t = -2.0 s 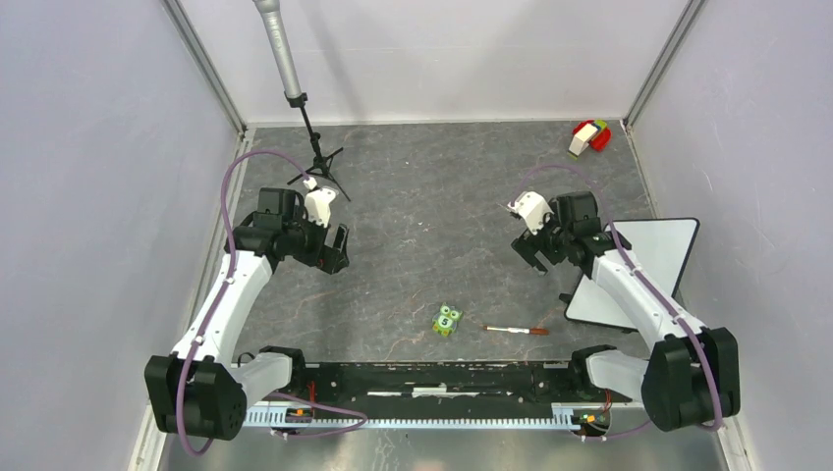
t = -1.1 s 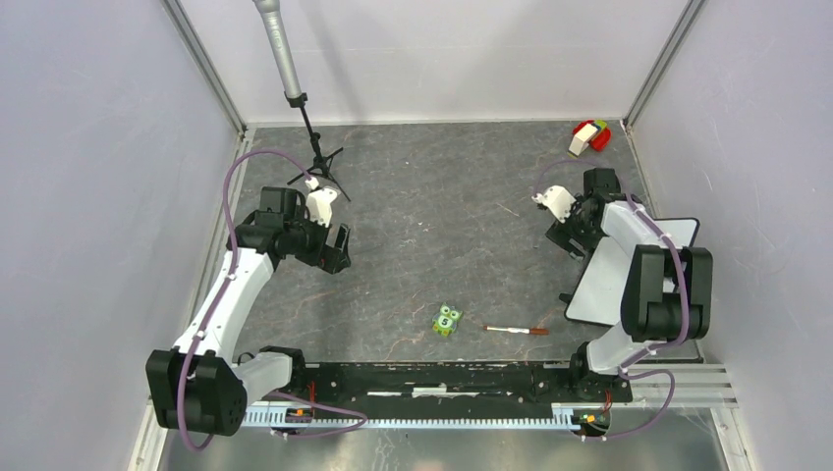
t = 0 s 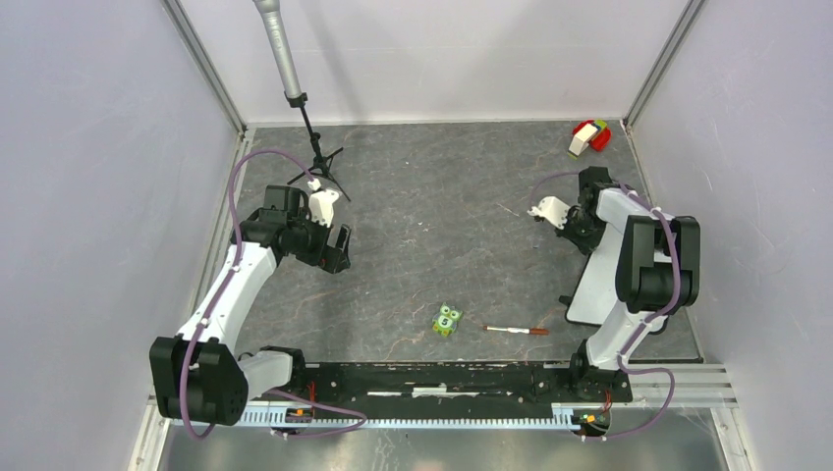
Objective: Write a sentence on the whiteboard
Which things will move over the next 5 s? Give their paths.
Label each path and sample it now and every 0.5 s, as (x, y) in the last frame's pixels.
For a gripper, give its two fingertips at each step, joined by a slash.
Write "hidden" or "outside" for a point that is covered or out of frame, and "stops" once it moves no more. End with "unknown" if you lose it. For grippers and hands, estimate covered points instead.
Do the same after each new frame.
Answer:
black-framed whiteboard: (634, 275) (599, 255) (575, 246) (538, 239) (507, 232) (501, 222) (497, 213) stops
robot's left gripper: (320, 251)/(348, 264) (320, 252)/(348, 264) (319, 255)/(348, 266) (316, 256)/(346, 267) (310, 256)/(341, 266) (310, 256)/(341, 266) (310, 256)/(341, 265) (310, 254)/(341, 264) (305, 241)/(338, 249) stops
robot's right gripper: (584, 249)/(584, 248) (546, 244)/(546, 243) (517, 241)/(517, 239) (472, 248)/(472, 247) (456, 260)/(455, 259) (462, 261)/(460, 260) (474, 259)/(452, 255) (462, 248)/(440, 219) (488, 250)/(512, 224) (520, 276)/(546, 271) (520, 272)/(535, 270)

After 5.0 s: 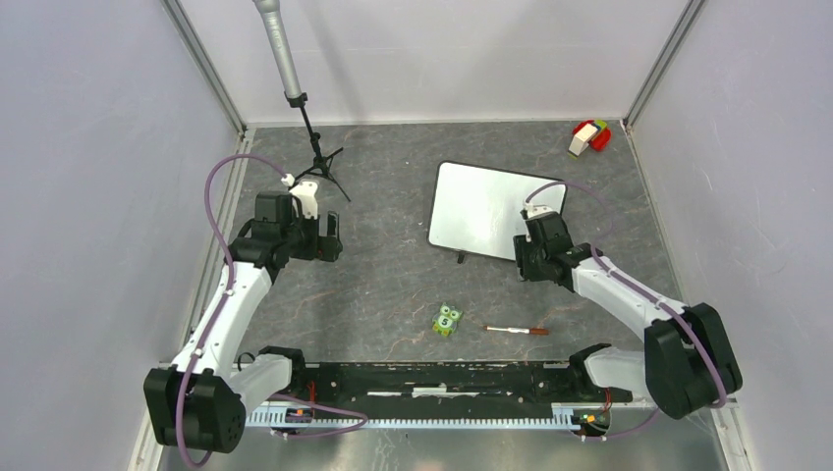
black-framed whiteboard: (497, 213) (489, 212) (479, 215) (456, 237) (434, 259) (428, 268) stops
robot's left gripper: (307, 242)/(340, 246) (307, 243)/(341, 247) (308, 243)/(341, 247) (305, 243)/(338, 247) (298, 238)/(333, 241) (299, 239)/(333, 242) (301, 230)/(335, 233) (299, 202)/(334, 211) (293, 206)/(329, 213) (295, 202)/(331, 209) (309, 184)/(342, 195)
robot's right gripper: (520, 271)/(536, 269) (523, 268)/(530, 267) (516, 261)/(517, 261) (491, 278)/(491, 278) (485, 291)/(485, 291) (473, 311)/(490, 299) (476, 292)/(495, 266) (511, 327)/(511, 292) (516, 333)/(511, 308) (507, 324)/(507, 323) (470, 241)/(470, 241)

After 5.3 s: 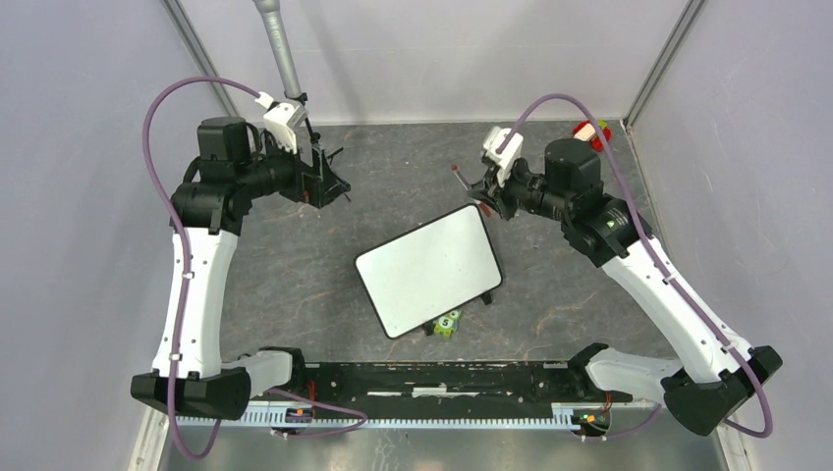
white marker pen: (471, 191) (451, 178) (436, 175) (427, 177) (412, 179) (402, 208) (408, 227) (431, 240) (440, 239) (447, 239) (450, 238)
red marker cap: (485, 210) (454, 203) (435, 203) (424, 204) (405, 204) (388, 226) (390, 238) (410, 248) (416, 246) hidden hidden
robot's left gripper: (318, 172)/(349, 185) (372, 173)/(395, 186) (417, 188)/(435, 199) (433, 203)/(436, 204) (412, 209)/(413, 209) (387, 230)/(387, 231) (389, 244)/(389, 245) (409, 251)/(409, 252) (413, 253)/(413, 254) (421, 253)/(421, 254) (421, 251)/(421, 253)
robot's right gripper: (470, 189)/(470, 189) (449, 167)/(449, 167) (437, 169)/(437, 169) (432, 171)/(432, 171) (453, 161)/(482, 145) (474, 193)/(498, 159) (466, 219)/(478, 195) (459, 237)/(466, 217) (456, 240)/(464, 221) (446, 243)/(451, 231) (443, 247)/(446, 241)

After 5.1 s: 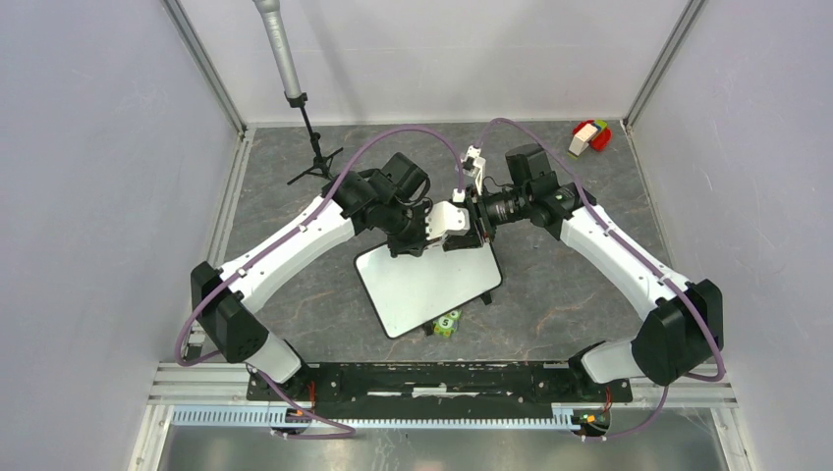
white marker pen: (450, 238) (450, 238) (438, 229) (436, 223) (441, 228) (443, 227) (449, 219) (465, 210) (481, 213) (484, 225) (486, 228)
red marker cap: hidden hidden (416, 233) (411, 226) (413, 233) (414, 232) (407, 230) (398, 229) hidden hidden hidden
robot's left gripper: (421, 252)/(421, 253) (422, 252)/(422, 253) (395, 209)/(405, 238) (408, 224)/(411, 241) (418, 239)/(419, 242) (423, 239)/(423, 242) (422, 237)/(422, 240) (377, 224)/(378, 227) (310, 257)/(313, 258) (307, 267)/(310, 268) (311, 263)/(318, 265)
robot's right gripper: (443, 246)/(445, 241) (443, 243)/(443, 243) (445, 230)/(445, 229) (439, 221)/(439, 220) (434, 228)/(434, 227) (431, 229)/(431, 225) (432, 227)/(432, 226) (473, 195)/(473, 194) (479, 211)/(480, 210) (481, 225)/(482, 223) (482, 226)/(483, 225)

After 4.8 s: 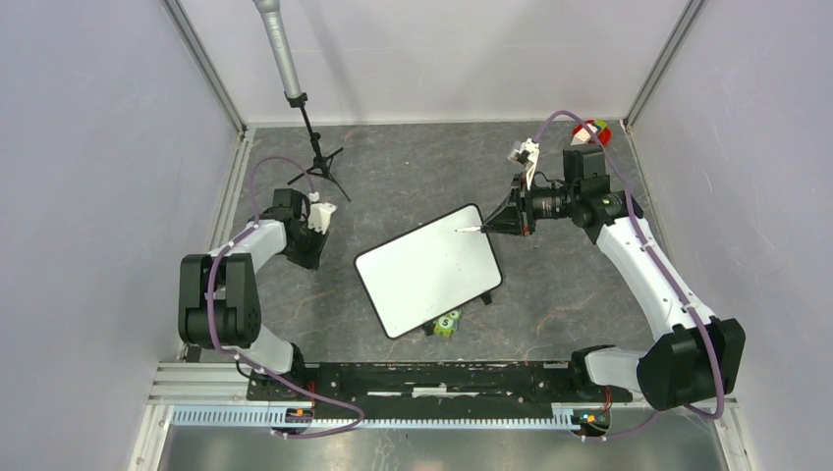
white marker pen: (485, 228) (486, 229) (480, 231) (464, 222) (452, 227) (440, 237) (433, 245) (435, 248) (437, 251) (437, 255) (435, 260)
robot's left gripper: (312, 265)/(316, 267) (312, 262)/(318, 265) (298, 227)/(323, 239) (312, 227)/(340, 241) (334, 236)/(355, 251) (348, 243)/(361, 254) (354, 245)/(362, 249) (370, 254)/(374, 256) (383, 255)/(383, 255) (381, 258)/(381, 258) (371, 258)/(376, 265)
robot's right gripper: (482, 226)/(483, 225) (482, 226)/(483, 225) (478, 230)/(478, 229) (457, 228)/(458, 226) (450, 224)/(450, 222) (435, 234)/(436, 232) (425, 245)/(426, 242) (428, 248)/(429, 245) (429, 250)/(430, 247) (431, 255)/(432, 252) (429, 260)/(429, 258)

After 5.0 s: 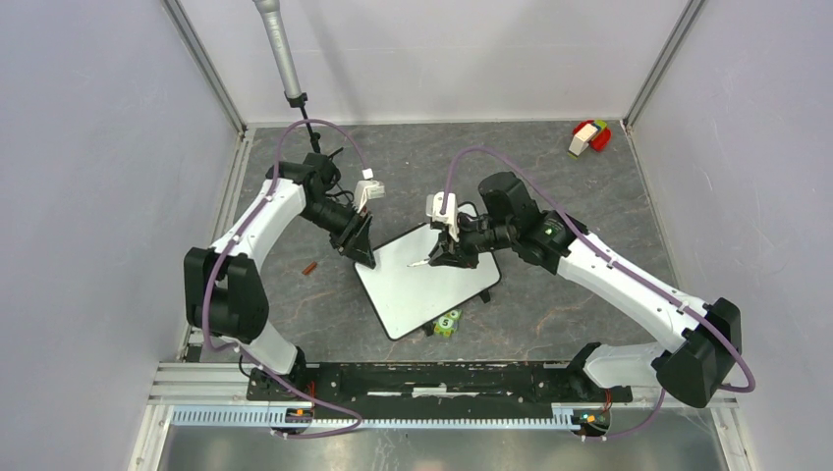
white marker pen: (435, 260) (427, 266) (416, 268) (404, 267) (390, 262) (388, 263) (388, 263) (399, 280) (396, 274) (394, 265) (392, 262)
robot's left gripper: (371, 258)/(376, 265) (347, 249)/(358, 260) (351, 255)/(358, 261) (355, 257)/(359, 260) stops
robot's right gripper: (429, 260)/(429, 257) (422, 267)/(421, 264) (412, 270)/(412, 268) (396, 267)/(396, 265) (384, 260)/(384, 258) (382, 263)/(383, 260) (383, 261)/(384, 259) (391, 280)/(391, 277) (388, 277)/(389, 275) (386, 267)/(386, 264) (383, 260)/(384, 258)

